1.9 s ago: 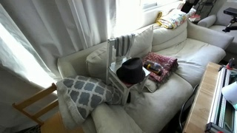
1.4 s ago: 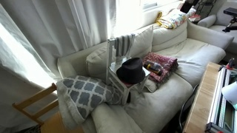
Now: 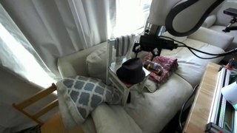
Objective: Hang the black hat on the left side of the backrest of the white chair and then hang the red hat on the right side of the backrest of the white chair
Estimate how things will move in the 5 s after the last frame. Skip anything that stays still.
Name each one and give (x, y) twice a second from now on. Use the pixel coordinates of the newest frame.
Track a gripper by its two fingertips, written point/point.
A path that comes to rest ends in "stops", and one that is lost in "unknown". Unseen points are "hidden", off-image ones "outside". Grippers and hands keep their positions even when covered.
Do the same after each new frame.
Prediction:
black hat: (131, 71) (131, 71) (131, 71) (131, 71) (131, 71) (132, 70) (133, 65) (134, 58) (132, 56) (123, 41) (114, 28)
gripper: (150, 60)/(136, 58) (144, 66)/(131, 64) (146, 64)/(134, 61) (146, 66)/(136, 64) (141, 65)/(138, 64) (139, 63)/(138, 63) (138, 56)/(137, 56) (135, 46)/(134, 46) (135, 47)/(134, 46) (124, 21)/(123, 20) (113, 15)/(112, 15)

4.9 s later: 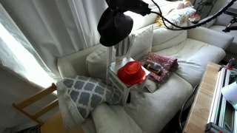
black hat: (115, 27) (110, 32) (110, 34) (112, 42) (113, 47) (114, 49) stops
gripper: (114, 14)/(113, 14) (109, 21)/(108, 20) (109, 22)/(107, 22) (110, 34)/(109, 34) (113, 43)/(111, 43) (121, 44)/(112, 43) (132, 38)/(119, 39) (140, 38)/(127, 40) (143, 44)/(130, 46) (146, 57)/(134, 58) (146, 64)/(134, 63)

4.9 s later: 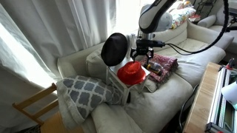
red hat: (131, 73) (131, 73) (131, 73) (131, 73) (132, 73) (132, 72) (137, 66) (141, 58) (142, 49) (144, 38) (143, 27)
gripper: (146, 63)/(134, 63) (144, 66)/(132, 64) (145, 66)/(133, 64) (144, 68)/(133, 66) (140, 71)/(134, 69) (138, 69)/(137, 69) (142, 59)/(142, 59) (143, 56)/(142, 55) (144, 48)/(143, 47) (151, 32)/(150, 32) (148, 21)/(147, 21)

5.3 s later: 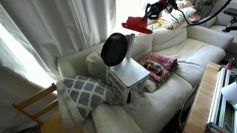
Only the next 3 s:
red hat: (137, 25) (131, 33) (130, 36) (130, 39) (130, 42) stops
gripper: (143, 21)/(143, 20) (137, 29)/(137, 29) (138, 36)/(137, 35) (139, 40)/(137, 37) (144, 39)/(138, 33) (150, 25)/(141, 19) (153, 14)/(143, 7)

